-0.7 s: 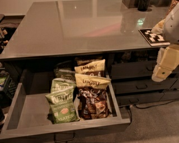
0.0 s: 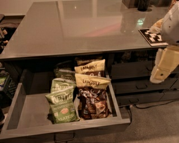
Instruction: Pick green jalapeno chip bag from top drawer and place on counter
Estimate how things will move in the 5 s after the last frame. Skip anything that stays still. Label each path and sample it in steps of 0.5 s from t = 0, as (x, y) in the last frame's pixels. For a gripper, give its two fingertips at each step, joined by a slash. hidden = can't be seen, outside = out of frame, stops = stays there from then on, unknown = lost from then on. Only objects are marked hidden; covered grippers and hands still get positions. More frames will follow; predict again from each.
robot gripper: (154, 82)/(150, 31) (138, 89)/(129, 34) (127, 91)/(118, 37) (112, 91)/(107, 40) (98, 88)/(95, 43) (87, 90)/(84, 47) (70, 96)/(68, 54) (62, 100)/(59, 62) (61, 103)/(58, 66) (63, 104)/(60, 70) (65, 106)/(62, 73)

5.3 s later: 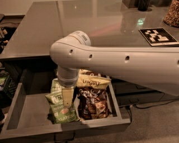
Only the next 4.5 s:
green jalapeno chip bag: (62, 105) (62, 105) (62, 105) (62, 105) (62, 106) (63, 106) (63, 106) (63, 105) (62, 103) (62, 99)
robot gripper: (67, 107)/(64, 76) (64, 109)/(61, 79) (63, 110)/(60, 81) (62, 111)/(60, 84) (62, 111)/(60, 85) (62, 107)/(61, 92) (62, 102)/(62, 98) (62, 101)/(62, 97) (62, 99)/(62, 96) (61, 96)/(61, 93)

